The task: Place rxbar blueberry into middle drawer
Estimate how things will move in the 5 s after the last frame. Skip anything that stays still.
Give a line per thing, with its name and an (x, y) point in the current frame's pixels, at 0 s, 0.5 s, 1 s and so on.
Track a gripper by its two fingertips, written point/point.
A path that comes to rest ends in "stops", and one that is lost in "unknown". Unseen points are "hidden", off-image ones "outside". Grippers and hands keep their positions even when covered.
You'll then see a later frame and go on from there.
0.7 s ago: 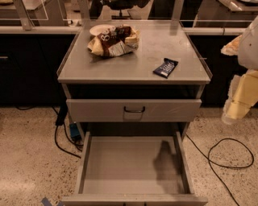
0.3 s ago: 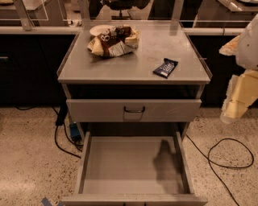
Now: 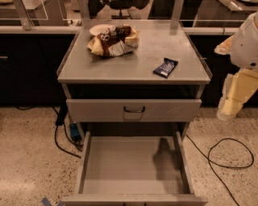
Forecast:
robot gripper with yellow fingers: (223, 118)/(216, 51) (207, 103)/(198, 46) (192, 94)/(183, 45) (182, 89)/(171, 45) (179, 84)/(167, 42) (175, 83)/(163, 43) (173, 83)/(160, 45) (171, 84)/(159, 48) (173, 81)/(161, 45) (175, 77)/(162, 42) (174, 77)/(161, 44)

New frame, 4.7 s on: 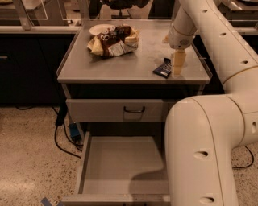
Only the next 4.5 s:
dark blue rxbar snack bar: (166, 68) (166, 68) (166, 68) (166, 68) (166, 69) (167, 69) (168, 70) (167, 55) (167, 49) (167, 49)
robot gripper with yellow fingers: (175, 76)/(163, 42) (173, 78)/(160, 46) (171, 79)/(157, 49) (170, 80)/(157, 55) (170, 79)/(158, 61) (169, 79)/(159, 65) (169, 78)/(160, 65) (163, 70)/(159, 65) (161, 64)/(159, 61) (162, 60)/(160, 57)

